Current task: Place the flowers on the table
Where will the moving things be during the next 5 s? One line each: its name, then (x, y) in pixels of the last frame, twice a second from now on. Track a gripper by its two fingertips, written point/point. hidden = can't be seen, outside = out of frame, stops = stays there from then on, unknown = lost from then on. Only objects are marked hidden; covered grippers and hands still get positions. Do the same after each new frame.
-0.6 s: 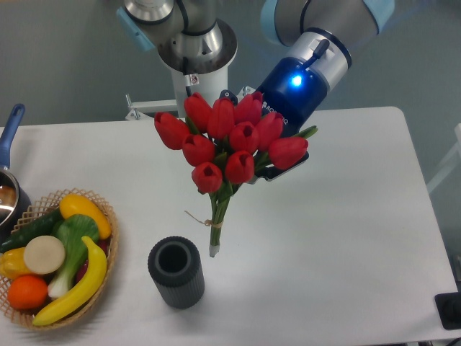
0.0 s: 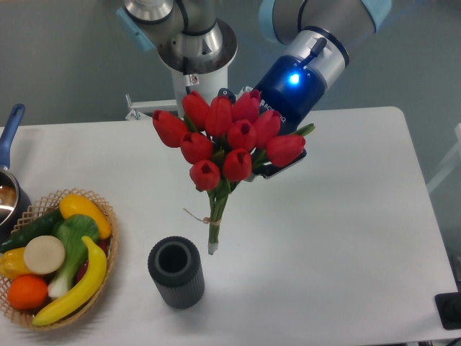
red tulip bouquet: (225, 153) (234, 157) (242, 162) (250, 167) (275, 188) (285, 209) (281, 221) (277, 228) (274, 236) (275, 251) (277, 259)
gripper: (229, 191)/(204, 170) (229, 190)/(203, 170) (247, 192)/(219, 176) (268, 193)/(241, 183) (306, 204)/(281, 196) (315, 216)/(294, 207) (305, 225)/(288, 214) (302, 227)/(287, 214) (294, 238)/(281, 225) (300, 246)/(280, 226) (302, 249)/(274, 222)

